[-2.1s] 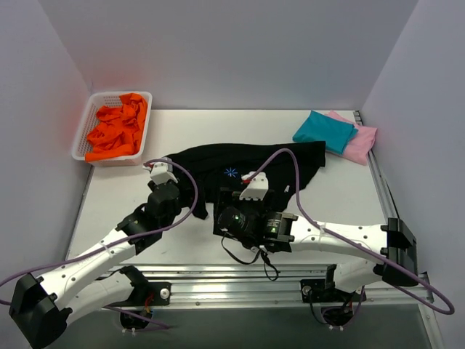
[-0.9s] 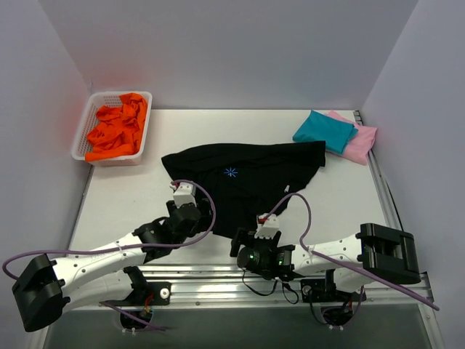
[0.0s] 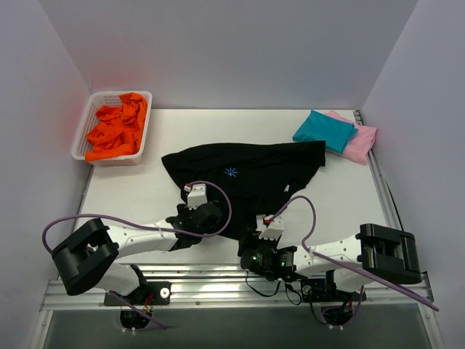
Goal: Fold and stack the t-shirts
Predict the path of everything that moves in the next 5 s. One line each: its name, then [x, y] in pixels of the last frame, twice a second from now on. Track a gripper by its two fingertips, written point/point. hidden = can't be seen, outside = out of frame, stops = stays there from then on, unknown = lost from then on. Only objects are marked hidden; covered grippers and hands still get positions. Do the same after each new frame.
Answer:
black t-shirt: [243, 178] [243, 179] [243, 179] [243, 179] [245, 178] [238, 185] [223, 195] [220, 178] [214, 161] [221, 161] [216, 177]
left gripper: [183, 207]/[214, 202] [198, 201]/[209, 198] [201, 201]/[206, 199] [198, 201]/[203, 200] [191, 199]/[196, 197] [166, 182]/[171, 182] [101, 152]/[106, 154] [58, 116]/[64, 118] [85, 84]/[91, 86] [83, 91]/[89, 94] [78, 102]/[84, 105]
right gripper: [246, 233]/[266, 237] [255, 233]/[262, 235] [258, 233]/[263, 235] [254, 233]/[259, 235] [252, 228]/[257, 230] [282, 197]/[287, 198] [346, 150]/[351, 149] [360, 113]/[366, 111] [312, 68]/[318, 66] [323, 59]/[330, 56] [326, 56]/[333, 52]

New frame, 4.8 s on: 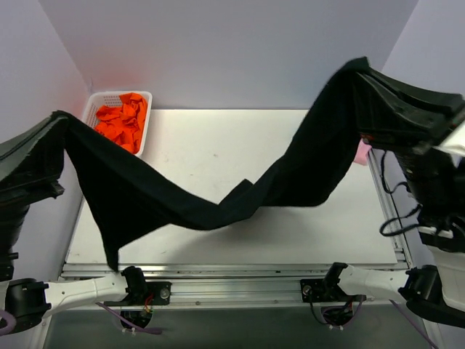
black t-shirt: [222, 174] [204, 182] [221, 156] [232, 272] [263, 284] [248, 236] [239, 209] [236, 196] [233, 195] stops
left gripper: [57, 112]/[63, 115] [124, 80]/[129, 82] [94, 125]/[100, 129] outside [36, 198]/[43, 200] [128, 162]/[133, 163] [161, 131]/[172, 131] [143, 121]/[173, 121] [114, 115]/[158, 111] [131, 136]/[168, 130] [145, 153]/[176, 144]
right gripper: [355, 69]/[363, 65] [263, 27]/[268, 24] [374, 124]/[380, 120] outside outside [282, 131]/[286, 131] [279, 120]/[290, 122] [276, 104]/[304, 110] [262, 113]/[300, 122] [275, 141]/[304, 150] [293, 149]/[316, 158]

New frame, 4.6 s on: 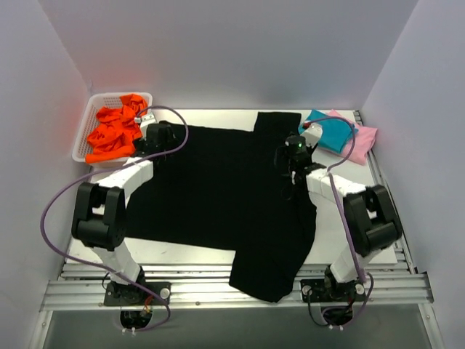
black t-shirt: [232, 195] [232, 196] [233, 197] [228, 204] [227, 205] [227, 205] [227, 205] [230, 203] [234, 200] stops
left gripper: [140, 144]/[173, 138] [147, 156]/[177, 146] [154, 168]/[180, 153] [146, 189]/[173, 171] [138, 163]/[174, 149] [127, 155]/[170, 141] [132, 168]/[171, 152] [135, 171]/[173, 155] [130, 160]/[170, 147] [131, 174]/[172, 162] [137, 198]/[175, 187]
right gripper: [282, 151]/[307, 159] [297, 149]/[320, 158] [313, 148]/[333, 157] [312, 143]/[332, 153] [309, 137]/[336, 149] [299, 140]/[324, 151] [288, 149]/[303, 155] [295, 145]/[303, 148] [289, 134]/[312, 141] [270, 173]/[300, 180] [251, 226]/[282, 230]

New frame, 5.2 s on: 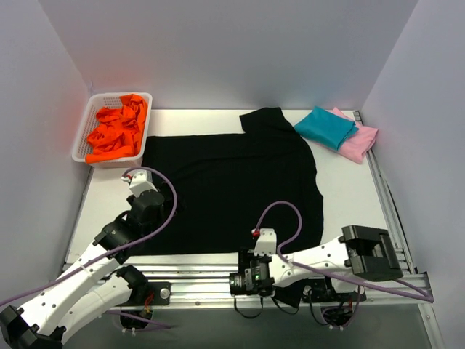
black t-shirt: [234, 200] [234, 200] [234, 199] [234, 198] [232, 193] [231, 188] [230, 186] [230, 184] [232, 184] stops
left gripper: [140, 209]/[177, 198] [140, 210]/[177, 200] [140, 211]/[177, 200] [135, 214]/[172, 199] [145, 233]/[178, 217] [158, 254]/[186, 234] [153, 259]/[187, 239] [155, 260]/[189, 241] [165, 260]/[194, 247] [173, 260]/[197, 251] [175, 256]/[190, 252]
right gripper: [242, 252]/[272, 254] [243, 257]/[269, 262] [248, 261]/[262, 264] [251, 262]/[257, 264] [261, 238]/[267, 240] [269, 220]/[274, 223] [285, 210]/[289, 213] [292, 206]/[297, 209] [296, 202]/[301, 205] [299, 199]/[303, 202] [298, 199]/[302, 202]

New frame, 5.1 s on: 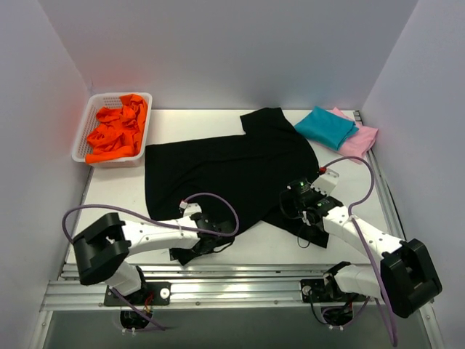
left gripper: [175, 255]/[189, 252] [176, 260]/[182, 258] [176, 254]/[181, 253] [166, 252]/[171, 251] [153, 243]/[158, 241] [156, 209]/[161, 208] [158, 185]/[163, 183] [140, 175]/[164, 166] [131, 196]/[164, 188] [138, 227]/[165, 206] [144, 229]/[167, 209]
right gripper: [298, 198]/[302, 201] [297, 198]/[302, 201] [295, 197]/[299, 200] [281, 204]/[286, 206] [286, 220]/[291, 222] [284, 194]/[289, 196] [276, 173]/[281, 175] [275, 149]/[289, 156] [296, 159]/[327, 174] [303, 182]/[333, 198] [301, 189]/[332, 204]

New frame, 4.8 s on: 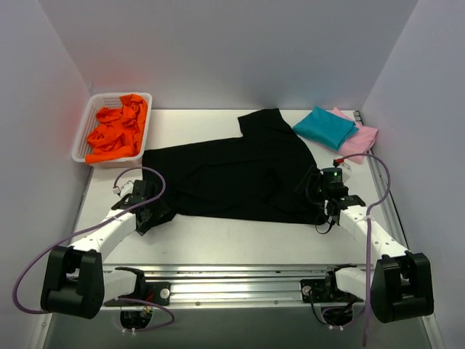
left gripper: [142, 233]/[168, 210] [149, 221]/[165, 207] [155, 211]/[163, 203] [157, 208]/[162, 203] stops
right gripper: [298, 188]/[329, 203] [305, 190]/[336, 206] [299, 197]/[327, 212] [297, 203]/[316, 213] [299, 204]/[308, 209] [299, 202]/[304, 205] [301, 191]/[305, 194] [303, 178]/[307, 181] [306, 170]/[318, 180] [311, 190]/[331, 208] [310, 192]/[328, 211]

